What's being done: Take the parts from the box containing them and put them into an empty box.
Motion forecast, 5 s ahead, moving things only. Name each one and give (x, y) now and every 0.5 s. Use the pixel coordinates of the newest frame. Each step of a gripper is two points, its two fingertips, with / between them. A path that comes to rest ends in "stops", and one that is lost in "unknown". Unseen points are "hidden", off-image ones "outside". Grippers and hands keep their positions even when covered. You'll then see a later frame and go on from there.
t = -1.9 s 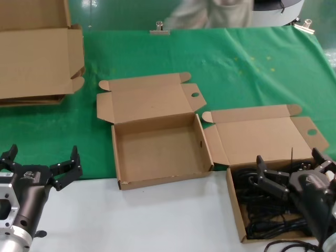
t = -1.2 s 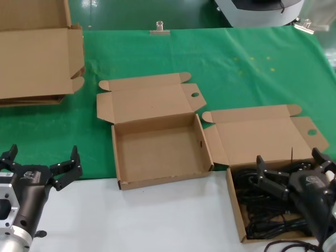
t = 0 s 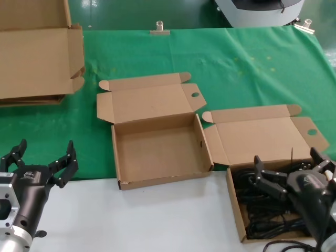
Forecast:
bundled black power cable: (284, 191) (284, 191) (284, 191) (284, 191) (284, 191) (284, 191) (284, 191) (284, 190) (284, 184) (285, 167) (249, 148)
robot's left gripper: (31, 152)/(76, 154) (43, 149)/(68, 150) (50, 148)/(62, 149) (53, 148)/(59, 148) stops
robot's right gripper: (261, 157)/(315, 149) (258, 163)/(310, 144) (276, 185)/(316, 147) (286, 219)/(305, 168) (282, 213)/(295, 162) (278, 211)/(290, 162) (276, 205)/(287, 163) (275, 194)/(281, 170) (276, 184)/(279, 173) (280, 165)/(281, 159) (242, 142)/(244, 136)

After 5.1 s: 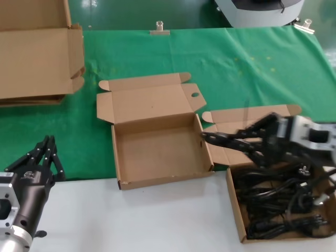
bundled black power cable: (239, 144) (205, 142) (171, 140) (163, 139) (159, 150) stops
robot's left gripper: (53, 148)/(59, 148) (53, 148)/(59, 148) (53, 148)/(59, 148) (53, 148)/(59, 148) (53, 148)/(59, 148) (53, 148)/(59, 148) (53, 148)/(59, 148) (53, 148)/(59, 148) (50, 148)/(61, 149) (42, 149)/(68, 150) (32, 152)/(76, 154)
robot's right gripper: (231, 140)/(232, 134) (175, 135)/(176, 129) (154, 137)/(155, 132) (151, 134)/(152, 129) (153, 141)/(155, 132) (164, 126)/(172, 104) (179, 114)/(200, 78) (178, 118)/(204, 82) (184, 126)/(222, 89) (200, 130)/(245, 101) (223, 138)/(273, 118)

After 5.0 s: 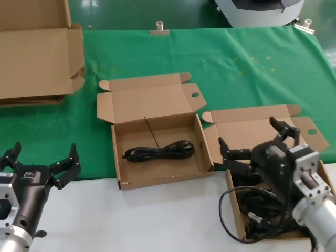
robot's left gripper: (32, 152)/(76, 154) (25, 154)/(80, 157) stops
robot's right gripper: (223, 138)/(273, 118) (252, 150)/(305, 141) (261, 155)/(314, 148) stops

